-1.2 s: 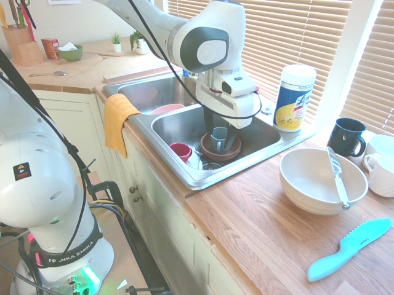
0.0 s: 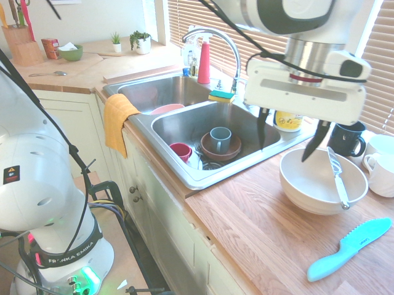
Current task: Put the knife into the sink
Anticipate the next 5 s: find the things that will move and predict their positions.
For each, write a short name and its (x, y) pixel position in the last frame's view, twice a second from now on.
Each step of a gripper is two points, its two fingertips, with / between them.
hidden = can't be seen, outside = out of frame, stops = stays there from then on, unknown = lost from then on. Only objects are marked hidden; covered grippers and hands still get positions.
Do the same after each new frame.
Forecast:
silver table knife: (338, 178) (336, 177) (333, 176) (333, 176) (333, 176) (330, 175) (327, 168) (323, 120) (273, 109) (242, 124) (225, 140)
white gripper with black fingers: (262, 150)/(302, 162) (283, 166)/(323, 179) (304, 182)/(344, 196) (307, 182)/(348, 196) (312, 184)/(339, 193) (314, 186)/(332, 192) (315, 180)/(325, 185) (305, 130)/(313, 134) (258, 116)/(262, 119) (227, 132)/(231, 134) (210, 150)/(214, 152)

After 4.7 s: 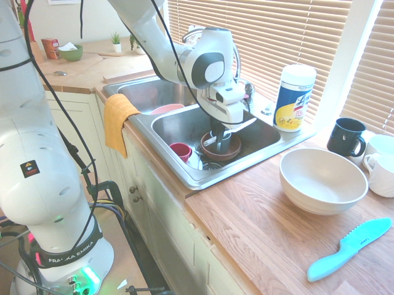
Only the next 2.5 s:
silver table knife: (230, 132) (220, 148) (219, 154) (219, 160) stops
white gripper with black fingers: (215, 141)/(219, 143) (206, 157)/(209, 160) (205, 162)/(209, 165) (204, 166)/(209, 170) (203, 167)/(211, 172) (202, 165)/(213, 173)

